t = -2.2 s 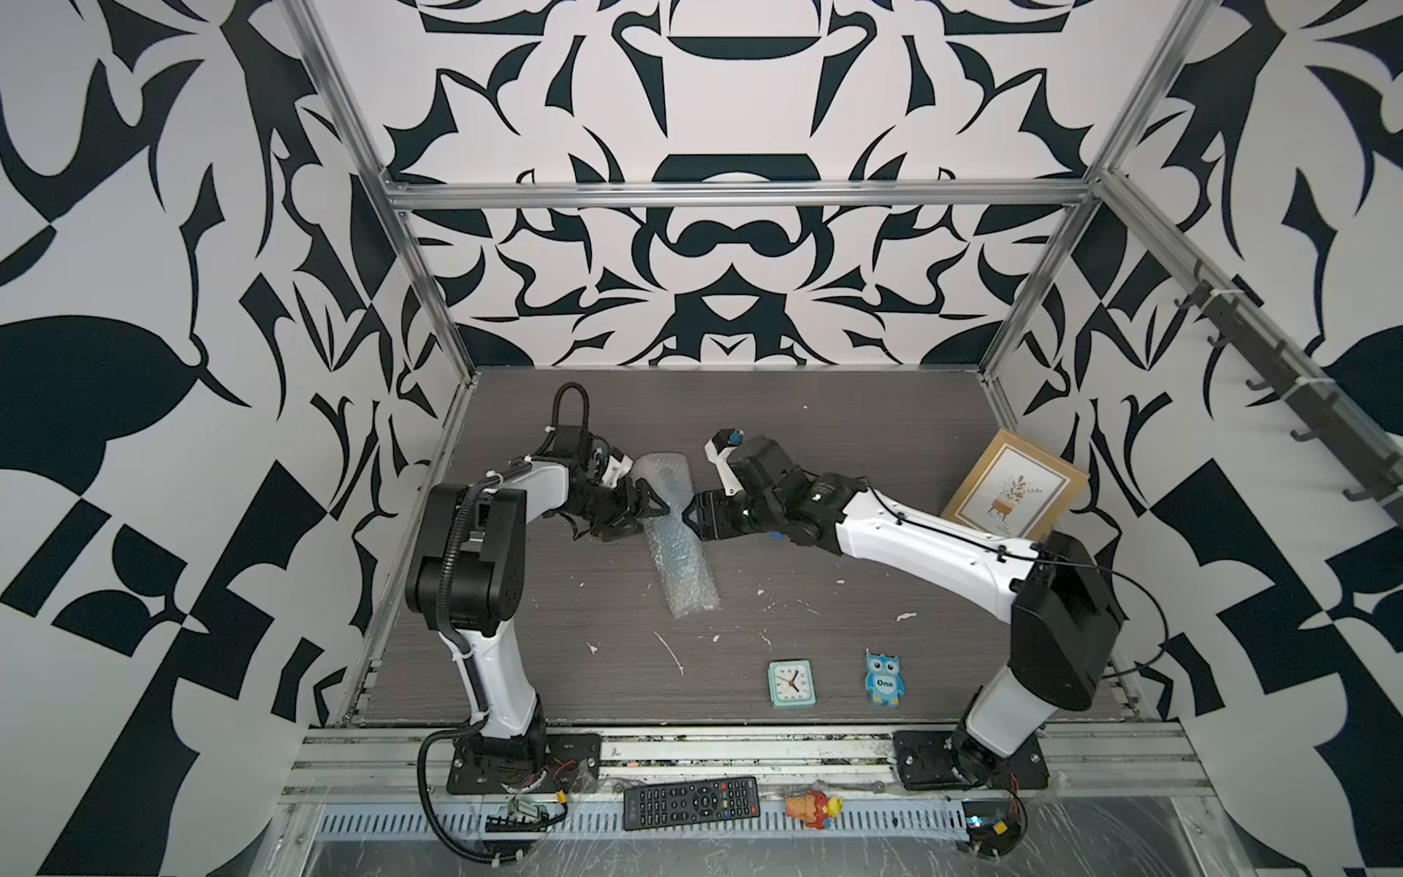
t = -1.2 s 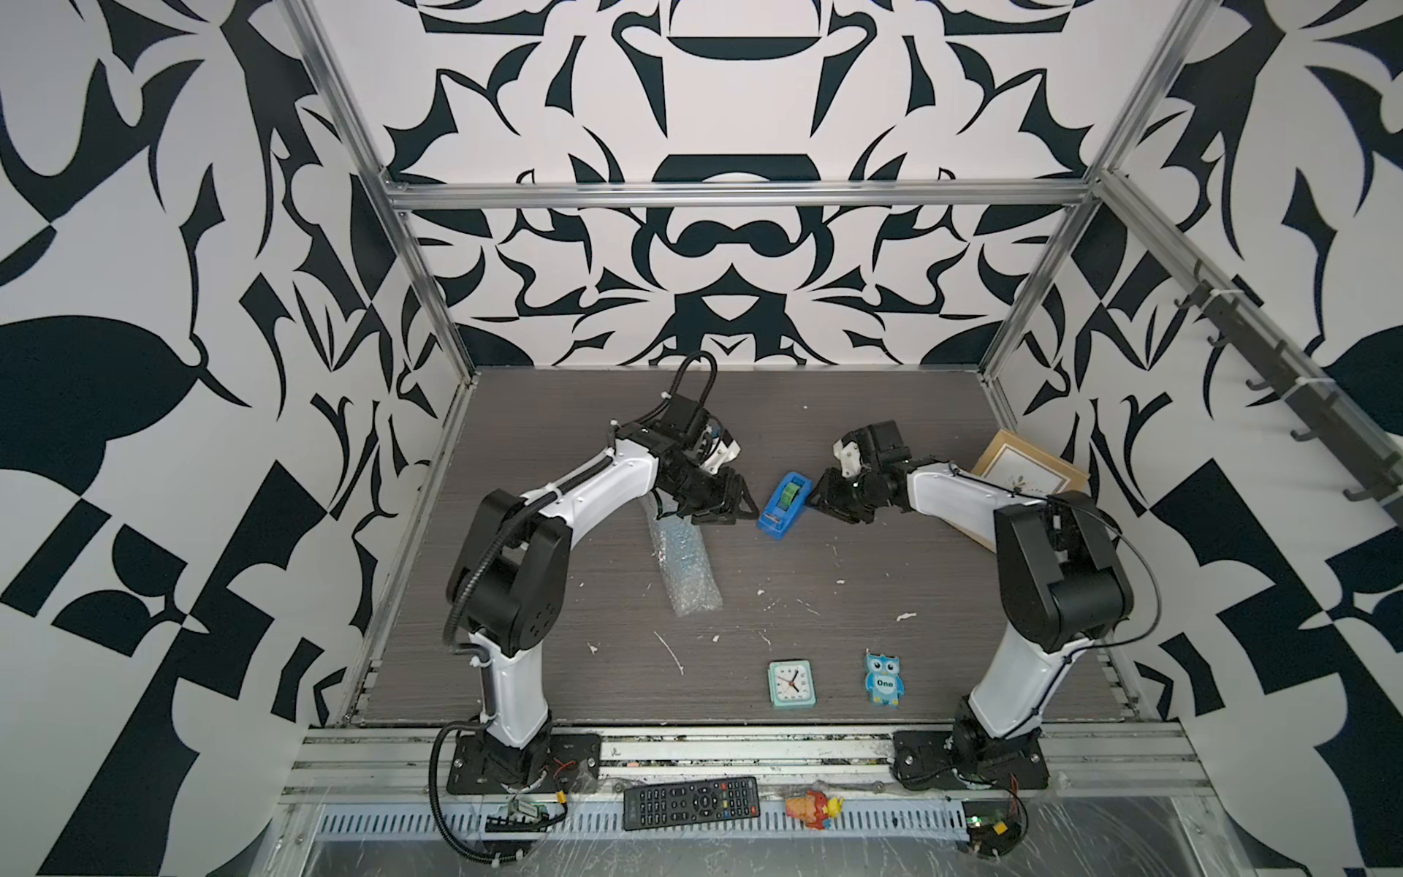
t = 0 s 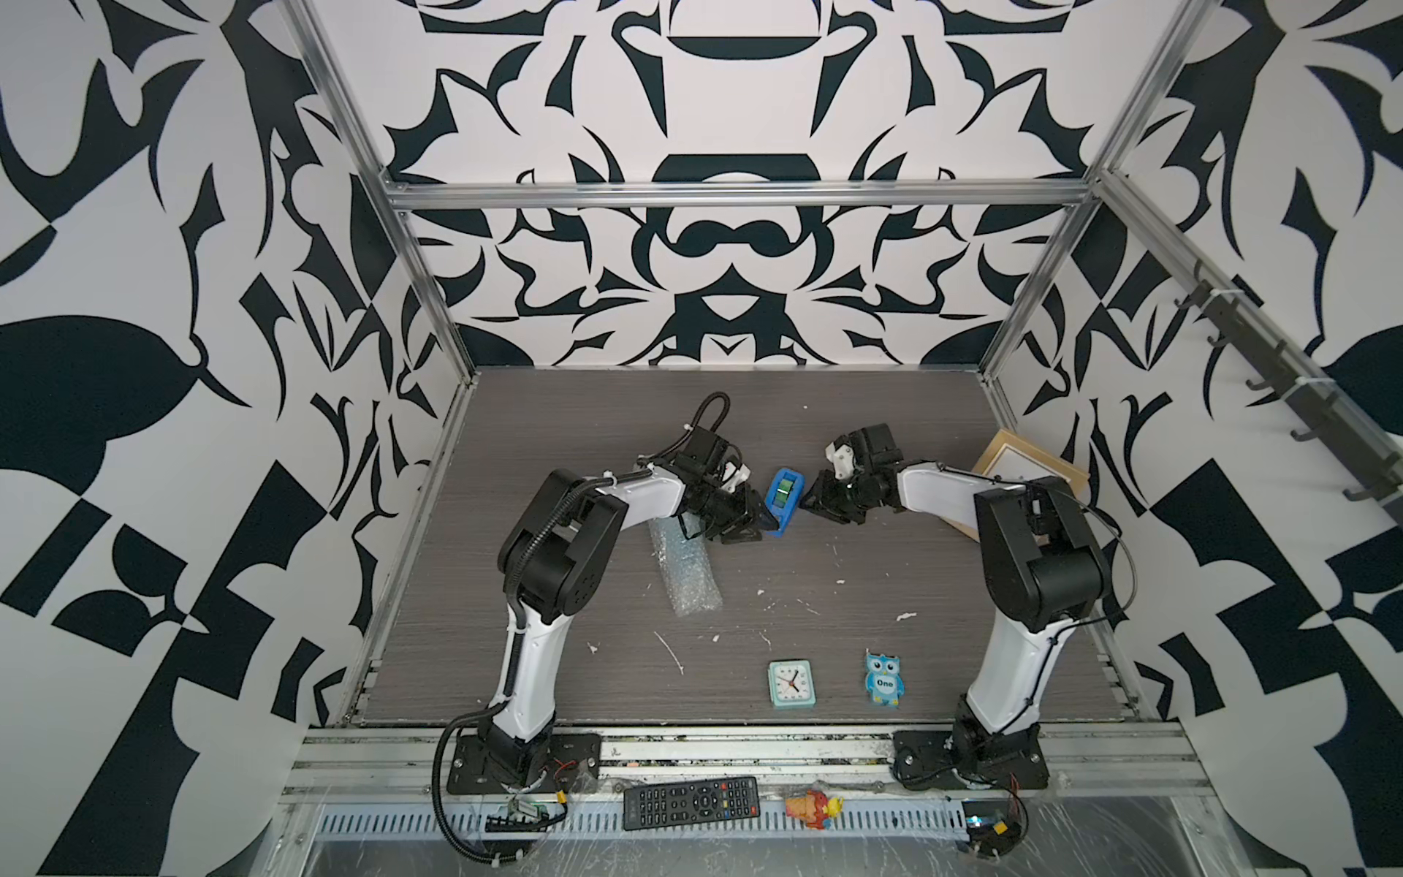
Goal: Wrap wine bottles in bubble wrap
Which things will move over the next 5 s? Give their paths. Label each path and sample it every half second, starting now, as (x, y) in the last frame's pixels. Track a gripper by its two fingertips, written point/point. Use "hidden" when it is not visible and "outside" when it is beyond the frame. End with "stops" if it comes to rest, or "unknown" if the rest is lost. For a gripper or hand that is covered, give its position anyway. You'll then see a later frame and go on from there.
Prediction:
robot's left gripper: (762, 535)/(778, 525) (773, 529)/(773, 528) (775, 517)/(775, 517) (770, 525)/(770, 524) (761, 535)/(761, 535) (754, 542)/(754, 542) (751, 543)/(752, 543) (745, 549)/(745, 549) (738, 546)/(738, 546) (720, 556)/(721, 556) (743, 531)/(743, 532)
robot's right gripper: (799, 505)/(809, 509) (799, 514)/(813, 521) (783, 519)/(799, 526) (771, 520)/(786, 527) (766, 516)/(778, 522) (766, 516)/(776, 521) (764, 515)/(773, 519) (764, 515)/(773, 519) (761, 513)/(770, 518) (761, 512)/(770, 516) (794, 478)/(810, 481)

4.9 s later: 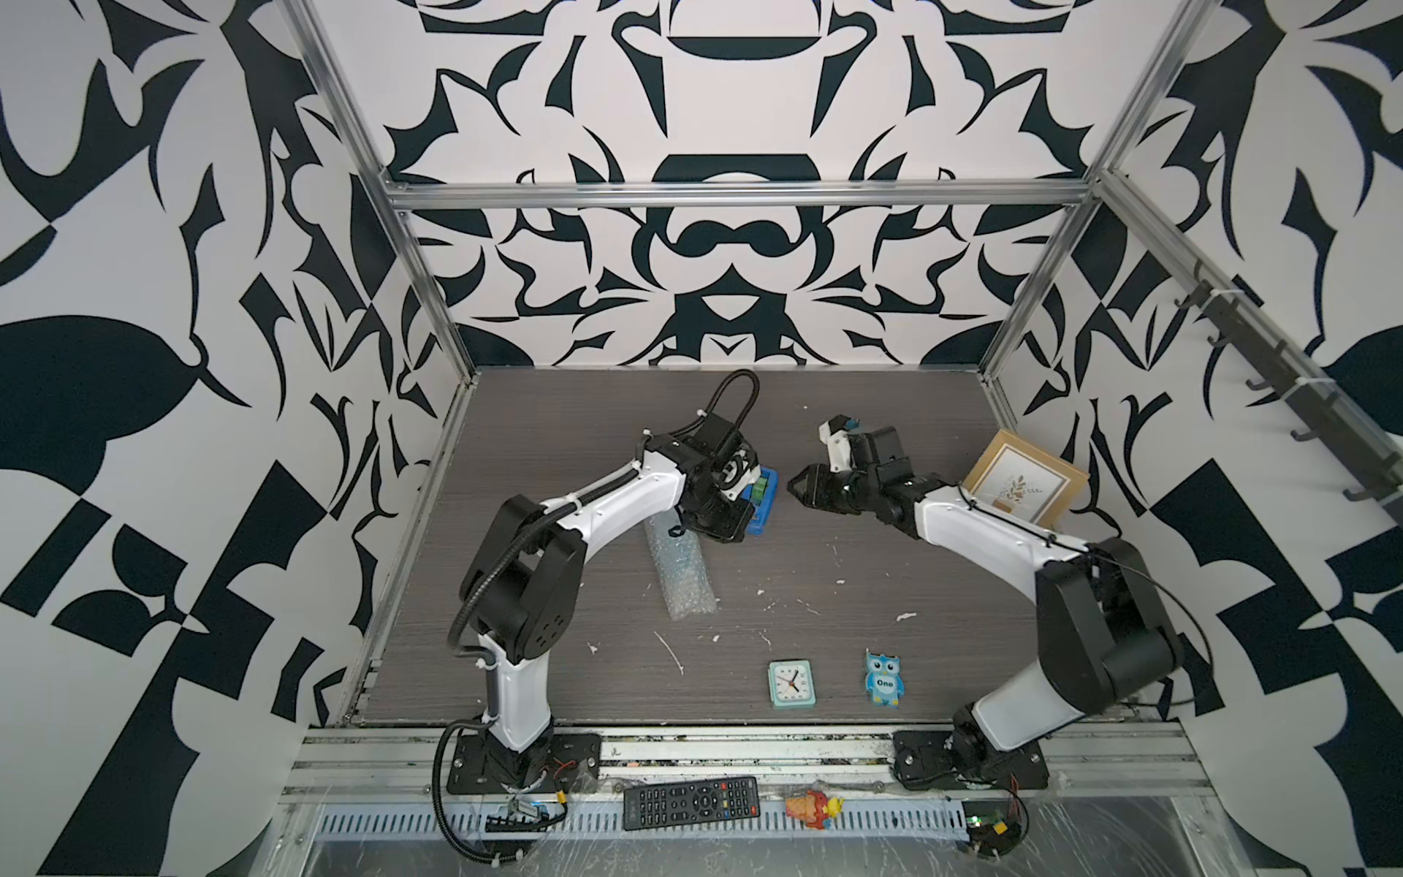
robot's left gripper: (740, 538)/(741, 538) (746, 520)/(746, 520) (742, 539)/(742, 540) (740, 553)/(740, 554) (740, 554)/(740, 555) (735, 536)/(738, 541) (707, 506)/(731, 538) (729, 483)/(743, 503) (736, 483)/(739, 493) stops
robot's right gripper: (789, 486)/(804, 490) (792, 493)/(812, 480) (770, 535)/(778, 517) (760, 541)/(763, 526) (756, 538)/(756, 535) (765, 527)/(765, 526) (771, 511)/(771, 510) (763, 502)/(764, 501) (761, 492)/(761, 491) stops

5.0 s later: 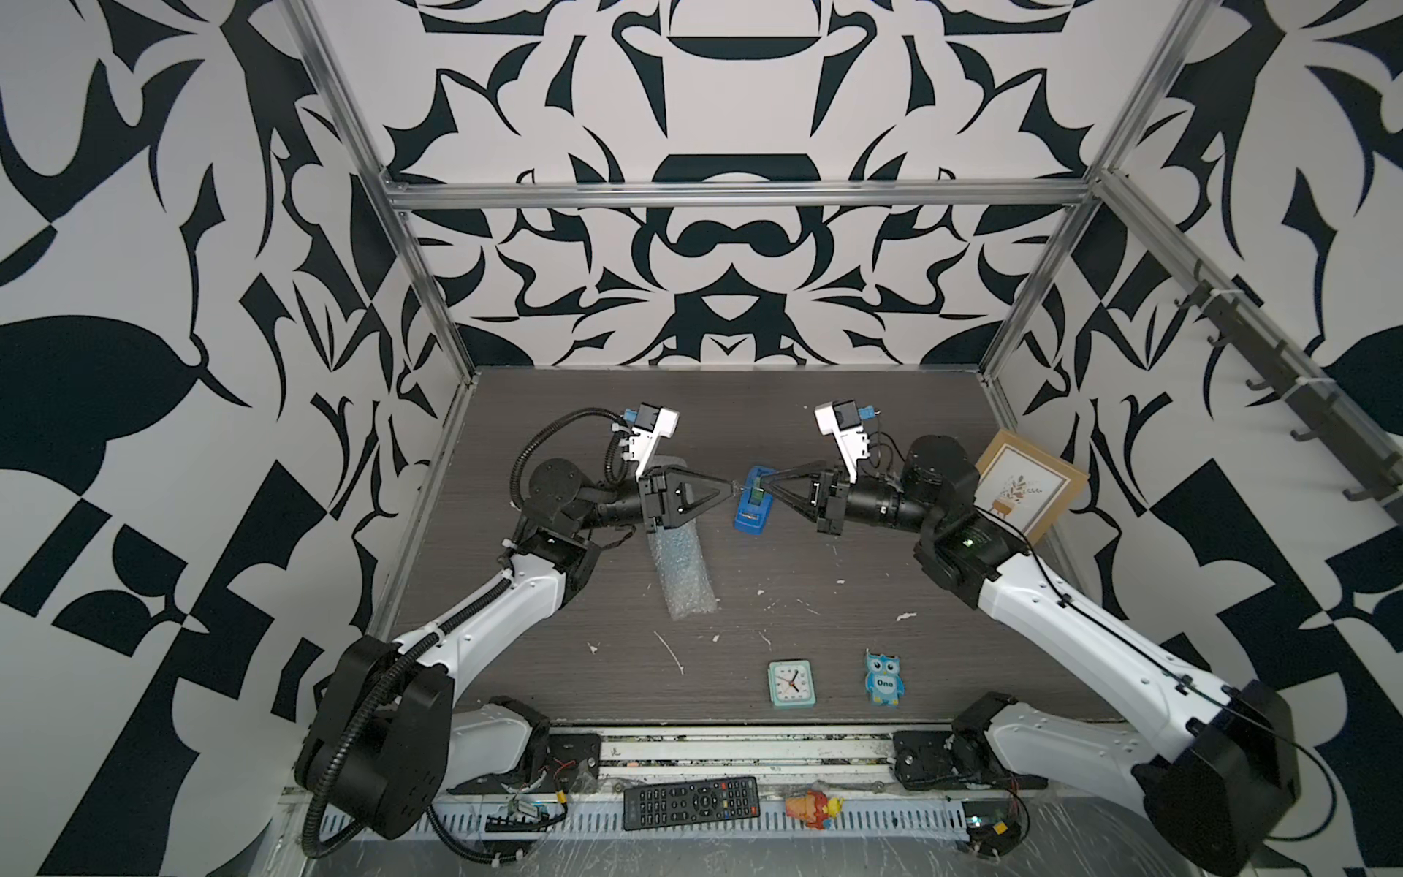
bubble-wrapped bottle: (675, 535) (675, 535) (675, 535) (675, 535) (675, 535) (672, 535) (671, 535) (705, 544) (748, 546) (727, 555) (710, 560)
robot's left gripper: (731, 484)/(730, 488) (729, 491)/(729, 491) (707, 488)/(707, 488) (641, 518)/(642, 518) (619, 544)/(620, 544) (616, 547)/(617, 548) (611, 553)/(612, 554) (618, 551)/(618, 551) (633, 547)/(633, 547) stops
robot's right gripper: (761, 482)/(761, 482) (762, 481)/(762, 480) (761, 481)/(772, 474) (710, 531)/(744, 531) (674, 554)/(718, 558) (653, 552)/(695, 567) (659, 557)/(684, 565) (691, 564)/(718, 564) (748, 568)/(778, 559) (726, 584)/(751, 566) (702, 590)/(729, 573)

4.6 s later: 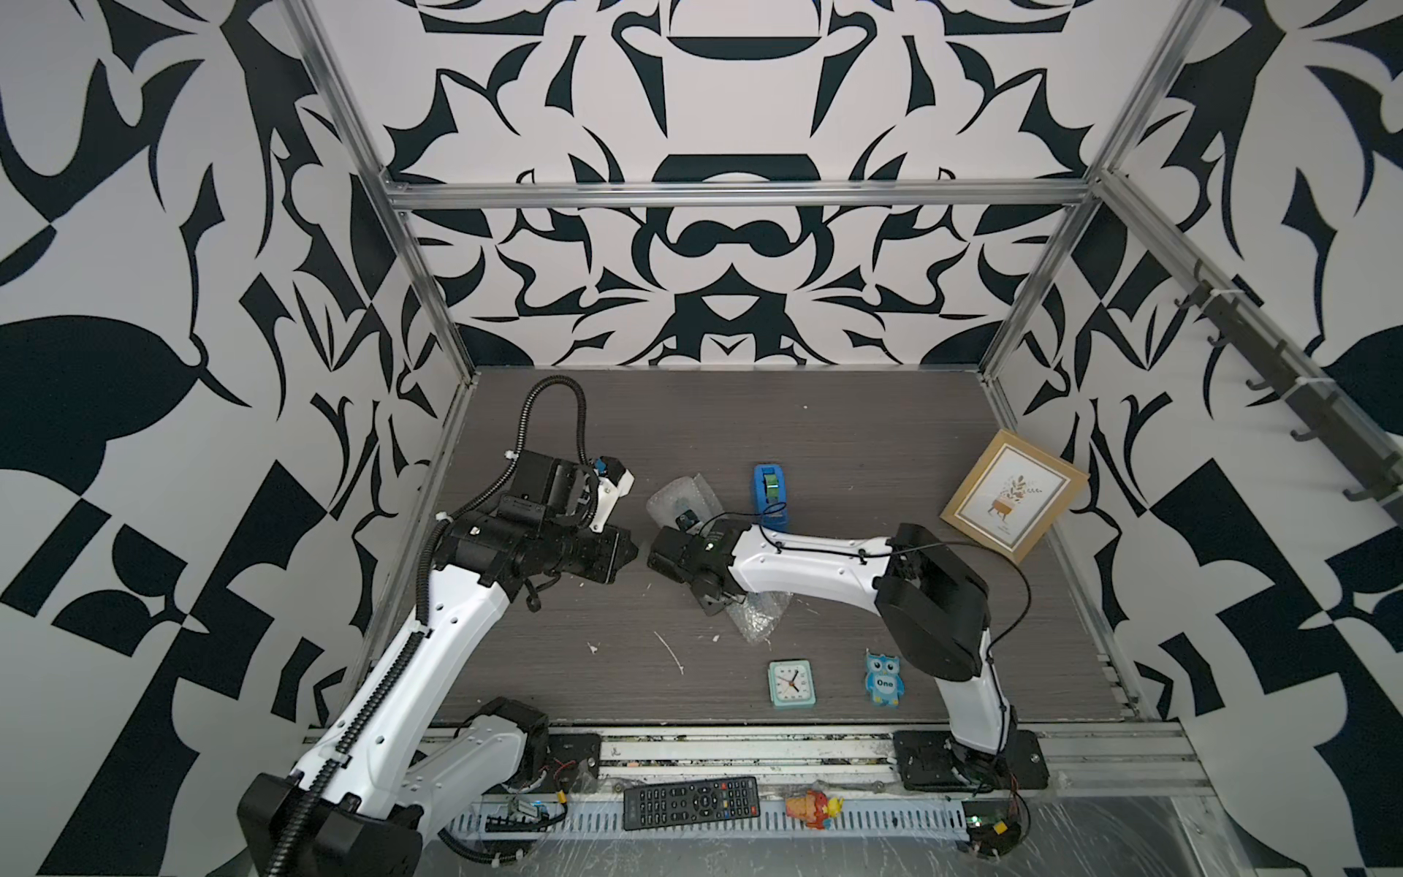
bubble-wrapped bottle: (719, 557) (708, 561) (700, 561) (685, 567) stops
robot's left gripper: (635, 552)/(635, 552) (636, 553)/(636, 553) (635, 553)/(635, 553) (633, 552)/(634, 552) (645, 553)/(646, 553) (681, 536)/(682, 536) (657, 524)/(658, 524) (649, 527)/(650, 527) (678, 555)/(679, 555) (673, 564)/(674, 564) (674, 550)/(674, 550)
robot's right gripper: (719, 587)/(745, 569) (704, 590)/(728, 574) (703, 590)/(726, 571) (675, 604)/(702, 582) (654, 616)/(677, 598) (659, 612)/(677, 602) (661, 608)/(674, 601) (660, 608)/(671, 602) (660, 609)/(670, 603) (674, 583)/(688, 574) (707, 564)/(719, 562)

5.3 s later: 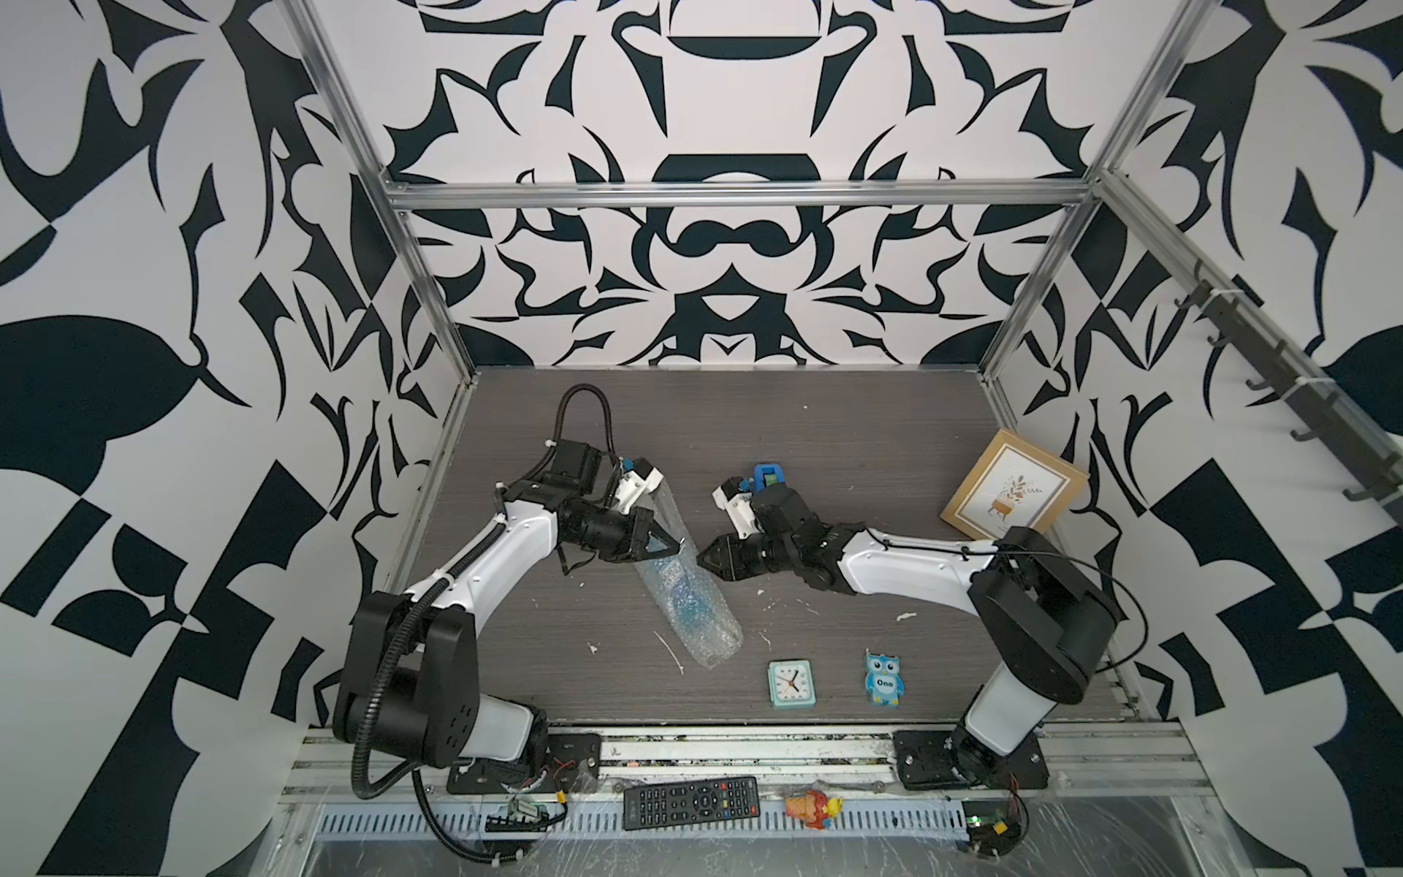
robot's right gripper: (699, 560)/(710, 558) (720, 509)/(734, 504) (680, 509)/(698, 509) (685, 520)/(692, 521) (695, 524)/(696, 524) (734, 489)/(754, 493) (734, 554)/(754, 556) (692, 581)/(709, 580) (687, 584)/(707, 581) (681, 598)/(712, 589) (680, 600)/(710, 589)

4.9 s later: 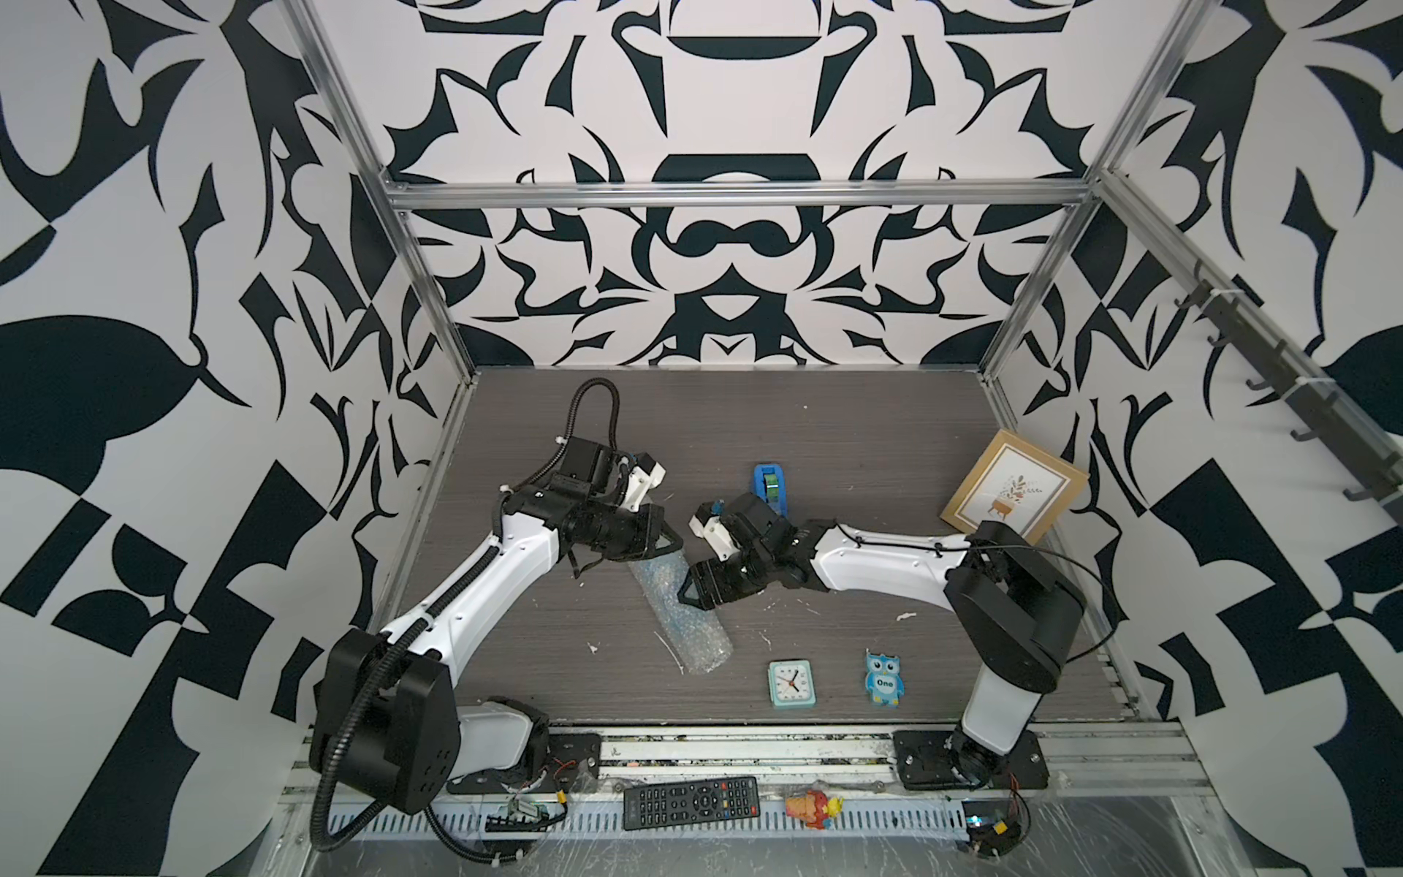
robot's left gripper: (680, 544)/(680, 544) (659, 563)/(659, 563) (668, 547)/(668, 547) (682, 543)/(682, 543) (687, 538)/(688, 538) (672, 551)/(672, 551) (656, 564)/(657, 564) (648, 574)/(648, 573) stops
robot's right gripper: (680, 600)/(710, 589) (680, 599)/(711, 588) (680, 599)/(711, 587) (679, 598)/(709, 587) (680, 598)/(710, 586) (680, 598)/(711, 586) (680, 598)/(711, 586) (680, 598)/(710, 586) (677, 594)/(708, 583) (670, 581)/(699, 570) (671, 571)/(685, 566)

